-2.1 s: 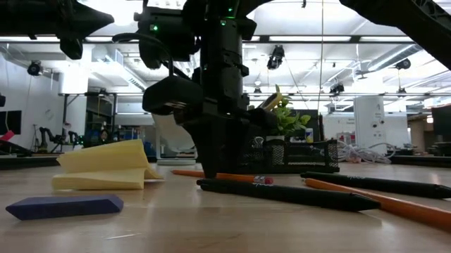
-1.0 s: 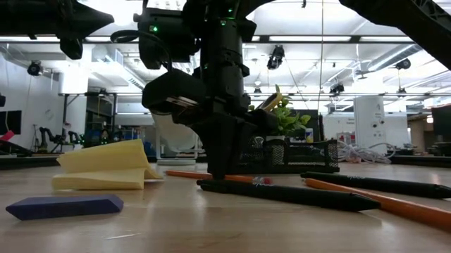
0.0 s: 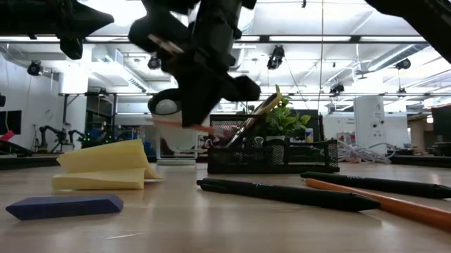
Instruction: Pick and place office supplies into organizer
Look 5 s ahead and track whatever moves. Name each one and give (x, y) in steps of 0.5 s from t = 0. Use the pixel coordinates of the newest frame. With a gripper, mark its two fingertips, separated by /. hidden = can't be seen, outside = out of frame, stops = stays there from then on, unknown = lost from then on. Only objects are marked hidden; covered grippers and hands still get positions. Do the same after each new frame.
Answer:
orange pencil: (189, 126) (189, 102) (188, 78) (194, 53) (208, 46) (209, 65) (214, 84) (214, 90) (211, 90) (212, 89) (216, 93)
robot's right gripper: (189, 127)/(189, 128) (181, 77)/(181, 77) (188, 70)/(188, 71) (196, 59)/(196, 59) (210, 47)/(210, 47) (210, 68)/(210, 69) (215, 95)/(216, 95) (215, 102)/(215, 102) (211, 101)/(211, 101) (213, 103)/(214, 103) (220, 106)/(220, 106)

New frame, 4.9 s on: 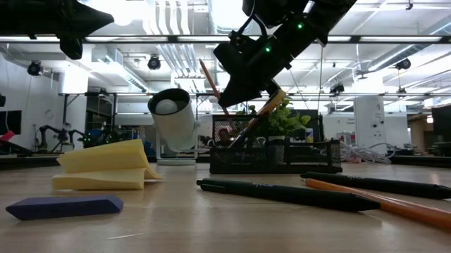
orange pencil: (216, 93) (218, 94) (220, 96) (219, 96) (226, 118) (223, 121) stops
robot's right gripper: (220, 106)/(220, 106) (222, 108)/(223, 109) (225, 111)/(225, 111) (223, 108)/(223, 109) (220, 107)/(226, 109) (218, 99)/(225, 102) (208, 65)/(213, 69) (215, 32)/(220, 36) (241, 20)/(248, 29) (300, 45)/(319, 58) (311, 98)/(335, 112)

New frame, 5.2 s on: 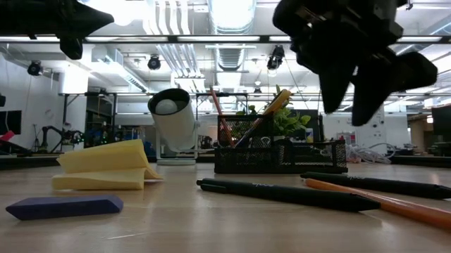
black pen: (377, 185) (377, 185) (377, 185) (377, 185) (377, 185) (377, 184) (348, 169) (301, 144) (253, 120) (221, 103) (210, 89)
robot's right gripper: (328, 116)/(352, 128) (327, 142)/(349, 146) (329, 170)/(348, 170) (335, 190)/(353, 188) (339, 196)/(356, 195) (356, 200)/(360, 199) (358, 193)/(359, 193) (329, 156)/(330, 156) (230, 114)/(231, 114) (216, 101)/(216, 102) (205, 82)/(205, 83)

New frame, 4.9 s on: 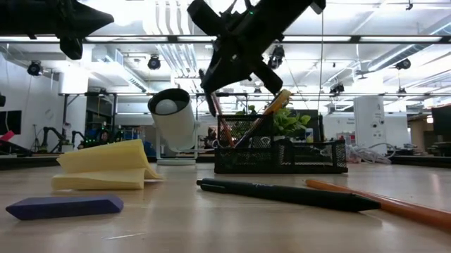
orange pencil: (223, 121) (223, 121) (223, 121) (223, 121) (223, 121) (223, 119) (221, 113) (219, 109) (223, 117) stops
black pen: (208, 93) (219, 69) (224, 81) (229, 93) (229, 97) (234, 108) (235, 111) (234, 112) (224, 125) stops
robot's right gripper: (203, 88)/(203, 89) (215, 64)/(216, 65) (220, 78)/(220, 78) (225, 87)/(226, 87) (224, 91)/(225, 92) (229, 104)/(230, 104) (229, 104)/(229, 104) (228, 104)/(229, 105) (226, 102)/(230, 106) (223, 96)/(227, 100) (226, 64)/(230, 70)

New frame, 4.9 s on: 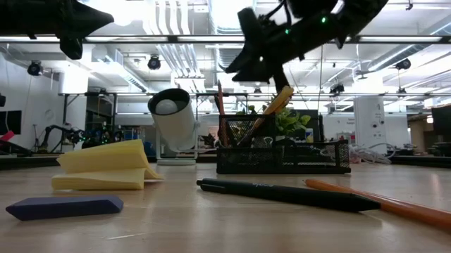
orange pencil: (384, 203) (384, 203) (384, 203) (384, 203) (384, 203) (384, 203) (384, 203) (384, 203) (383, 202) (382, 200) (373, 192)
robot's right gripper: (224, 74)/(229, 80) (230, 26)/(234, 37) outside/(243, 4) outside/(274, 7) (259, 25)/(290, 42) (295, 106)/(332, 112) (305, 177)/(346, 181) (322, 200)/(363, 201) (334, 201)/(350, 202) (349, 204)/(350, 204) (343, 189)/(344, 189)

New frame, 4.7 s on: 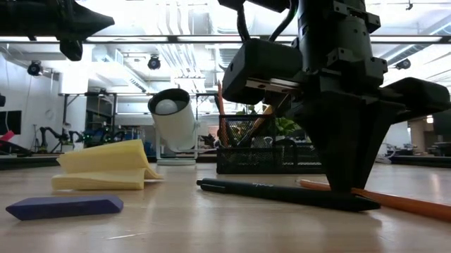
orange pencil: (382, 199) (367, 187) (304, 141) (257, 108) (242, 99) (231, 92) (233, 97) (234, 103) (233, 111) (234, 118) (229, 117)
robot's right gripper: (349, 203)/(350, 203) (334, 186)/(335, 186) (253, 130)/(254, 130) (218, 79)/(218, 80) (221, 77)/(221, 78) (229, 67)/(230, 67) (236, 63)/(236, 64) (234, 76)/(235, 76) (232, 84)/(233, 84) (235, 92)/(236, 92) (227, 90)/(228, 90)

